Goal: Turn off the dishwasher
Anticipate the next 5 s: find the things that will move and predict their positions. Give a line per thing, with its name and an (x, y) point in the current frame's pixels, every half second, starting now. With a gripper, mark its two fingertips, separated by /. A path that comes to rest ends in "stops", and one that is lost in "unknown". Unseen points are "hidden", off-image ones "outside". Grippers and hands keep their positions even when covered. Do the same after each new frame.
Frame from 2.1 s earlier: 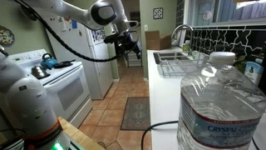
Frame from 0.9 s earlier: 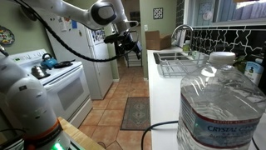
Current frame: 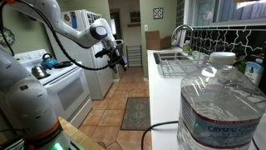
gripper: (126, 71)/(117, 73) (125, 78)/(119, 82) (131, 82)/(125, 88) (138, 82)/(132, 88) (139, 82)/(134, 89) (140, 84)/(134, 91) (143, 89)/(140, 93) (145, 90)/(145, 91) (149, 90)/(149, 90) stops

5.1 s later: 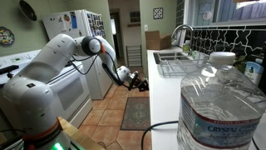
gripper: (151, 90)/(151, 90) (151, 91)/(151, 91) (150, 91)/(150, 91) (151, 91)/(151, 91) (151, 91)/(151, 91) (151, 91)/(151, 91) (151, 91)/(151, 91) (151, 91)/(151, 91) (148, 90)/(148, 90) (141, 84)/(137, 87) (135, 78)/(126, 79)

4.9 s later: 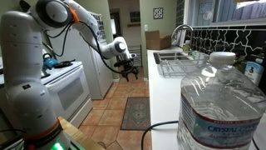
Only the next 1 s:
gripper: (137, 79)/(129, 81) (133, 75)/(123, 75) (127, 72)/(118, 72)

